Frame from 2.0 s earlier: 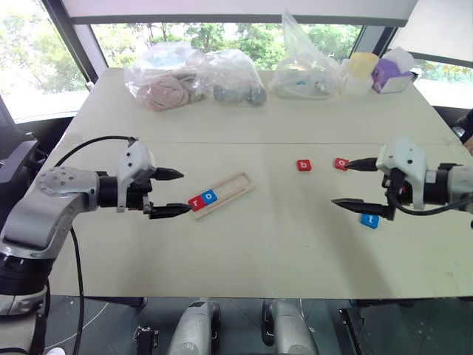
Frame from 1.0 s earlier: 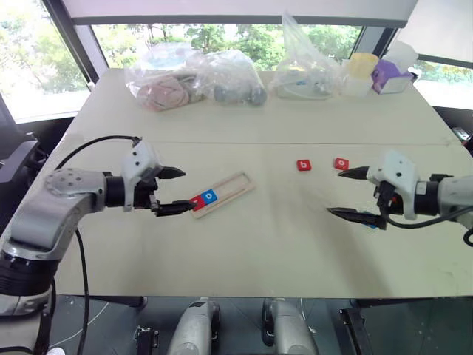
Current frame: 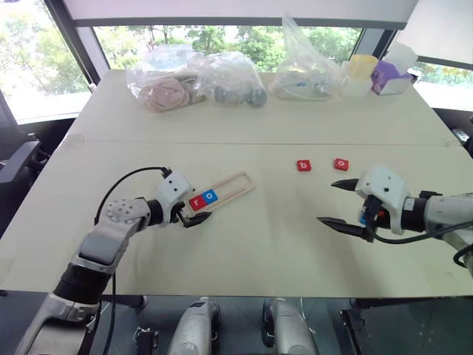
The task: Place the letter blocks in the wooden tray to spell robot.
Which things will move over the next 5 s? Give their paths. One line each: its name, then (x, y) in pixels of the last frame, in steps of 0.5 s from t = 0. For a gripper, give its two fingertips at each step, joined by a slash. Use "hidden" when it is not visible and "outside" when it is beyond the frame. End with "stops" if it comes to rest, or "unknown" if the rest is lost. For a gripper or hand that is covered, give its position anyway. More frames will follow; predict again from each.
wooden tray: (221, 195) (220, 195) (225, 208) (265, 231) (265, 228) (265, 228) (262, 229) (260, 229) (256, 228) stops
red letter r block: (197, 203) (197, 203) (200, 214) (236, 225) (236, 223) (236, 229) (234, 232) (232, 232) (228, 232) stops
blue letter o block: (210, 197) (209, 197) (214, 210) (251, 226) (251, 224) (251, 227) (249, 229) (246, 229) stops
red letter b block: (304, 165) (302, 166) (305, 166) (310, 168) (310, 168) (309, 167) (306, 166) (302, 165) (298, 164) (301, 170) (317, 185)
left gripper: (195, 189)/(212, 213) (197, 192)/(211, 213) (204, 203)/(214, 227) (244, 214)/(242, 243) (244, 212)/(244, 240) (243, 216)/(245, 248) (227, 195)/(232, 228) (201, 165)/(211, 197) (206, 172)/(216, 206) (208, 178)/(217, 213) (211, 186)/(220, 220)
right gripper: (330, 185)/(316, 217) (331, 183)/(316, 216) (332, 180)/(317, 214) (333, 180)/(317, 213) (333, 178)/(317, 211) (332, 177)/(316, 211) (323, 164)/(302, 191) (310, 150)/(284, 169) (316, 161)/(289, 169) (316, 167)/(292, 172) (325, 183)/(310, 186)

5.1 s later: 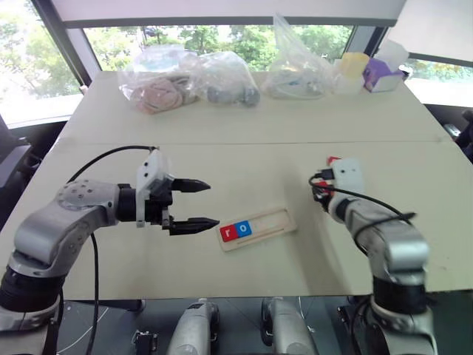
red letter b block: (320, 188) (328, 215) (321, 220) (322, 221) (322, 221) (323, 222) (307, 218) (277, 215) (262, 223) (258, 223) (257, 220)
left gripper: (211, 187)/(220, 222) (214, 191)/(221, 225) (214, 189)/(222, 223) (215, 187)/(223, 222) (215, 185)/(224, 220) (215, 185)/(223, 220) (213, 190)/(220, 226) (205, 203)/(210, 240) (194, 217)/(198, 254) (193, 218)/(196, 256) (196, 209)/(200, 246)
right gripper: (327, 186)/(313, 189) (336, 209)/(318, 214) (336, 208)/(305, 218) (333, 190)/(318, 219) (322, 203)/(323, 237) (320, 210)/(321, 235) (304, 209)/(306, 226) (273, 207)/(277, 224) (258, 214)/(262, 231) (254, 213)/(259, 233) (251, 208)/(261, 238)

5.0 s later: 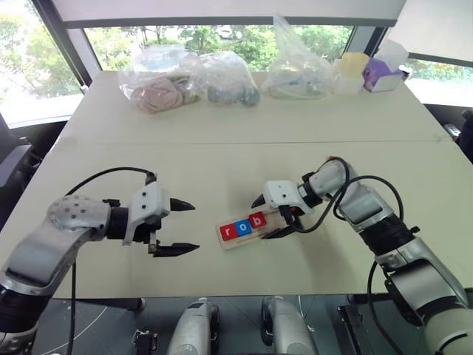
red letter o block: (334, 161) (334, 161) (334, 161) (334, 161) (334, 161) (333, 161) (332, 160) (330, 160) (329, 184) (327, 207) (323, 217)
left gripper: (196, 209)/(200, 246) (201, 202)/(206, 240) (205, 197)/(211, 234) (208, 195)/(214, 233) (211, 194)/(216, 231) (215, 181)/(221, 218) (217, 178)/(223, 216) (220, 173)/(228, 211) (222, 165)/(231, 202) (223, 159)/(234, 195) (222, 163)/(231, 199)
right gripper: (251, 208)/(261, 238) (250, 192)/(257, 224) (252, 176)/(252, 207) (277, 157)/(269, 186) (309, 133)/(291, 160) (343, 135)/(316, 152) (351, 149)/(324, 158) (339, 156)/(320, 158) (338, 180)/(320, 183) (335, 202)/(319, 206) (332, 203)/(312, 213)

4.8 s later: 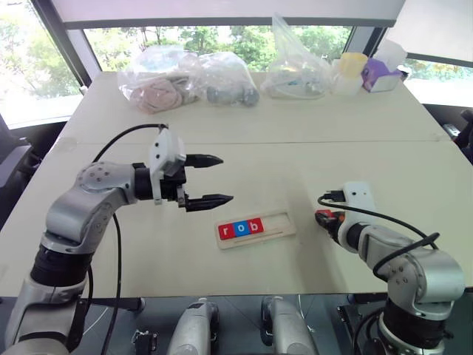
red letter o block: (323, 216) (322, 217) (323, 218) (323, 218) (317, 217) (291, 219) (277, 221) stops
left gripper: (224, 161)/(234, 197) (220, 166)/(228, 201) (207, 191)/(211, 227) (207, 192)/(211, 228) (207, 191)/(212, 226) (209, 188)/(215, 223) (211, 187)/(217, 223) stops
right gripper: (331, 211)/(315, 215) (333, 190)/(307, 211) (321, 203)/(311, 232) (324, 204)/(317, 231) (316, 210)/(314, 225) (287, 211)/(289, 229) (274, 213)/(277, 230) (271, 213)/(274, 230) (268, 208)/(276, 238) (273, 193)/(280, 226) (274, 196)/(282, 228)

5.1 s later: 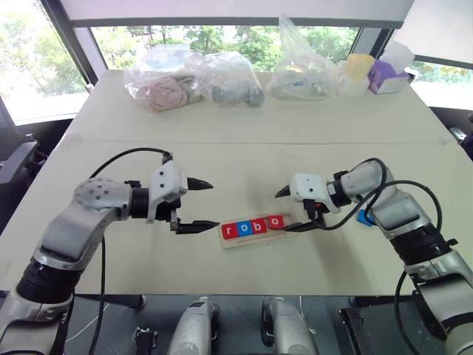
blue letter t block: (366, 217) (366, 217) (365, 217) (365, 217) (365, 217) (365, 217) (364, 217) (364, 216) (361, 215) (346, 213) (319, 218)
left gripper: (214, 187)/(220, 223) (214, 186)/(220, 223) (215, 186)/(221, 223) (215, 186)/(221, 223) (215, 186)/(221, 223) (217, 187)/(223, 224) (224, 190)/(227, 227) stops
right gripper: (274, 197)/(282, 229) (275, 195)/(280, 227) (280, 188)/(285, 221) (278, 187)/(282, 218) (281, 183)/(284, 215) (308, 173)/(305, 203) (362, 175)/(335, 192) (380, 196)/(346, 204) (373, 207)/(341, 213) (355, 210)/(337, 215) (329, 209)/(312, 219)

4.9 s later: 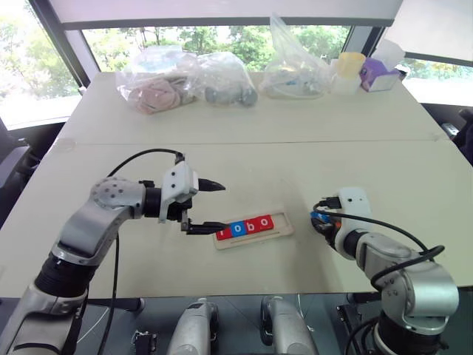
blue letter t block: (319, 217) (315, 219) (313, 220) (317, 221) (318, 220) (297, 212) (287, 220) (286, 218) (284, 218) stops
right gripper: (327, 212)/(311, 219) (336, 198)/(317, 220) (321, 200)/(317, 234) (314, 206)/(316, 237) (318, 212)/(319, 229) (296, 204)/(299, 221) (286, 211)/(290, 228) (285, 210)/(288, 226) (280, 191)/(283, 215) (275, 172)/(277, 203) (276, 172)/(276, 204)

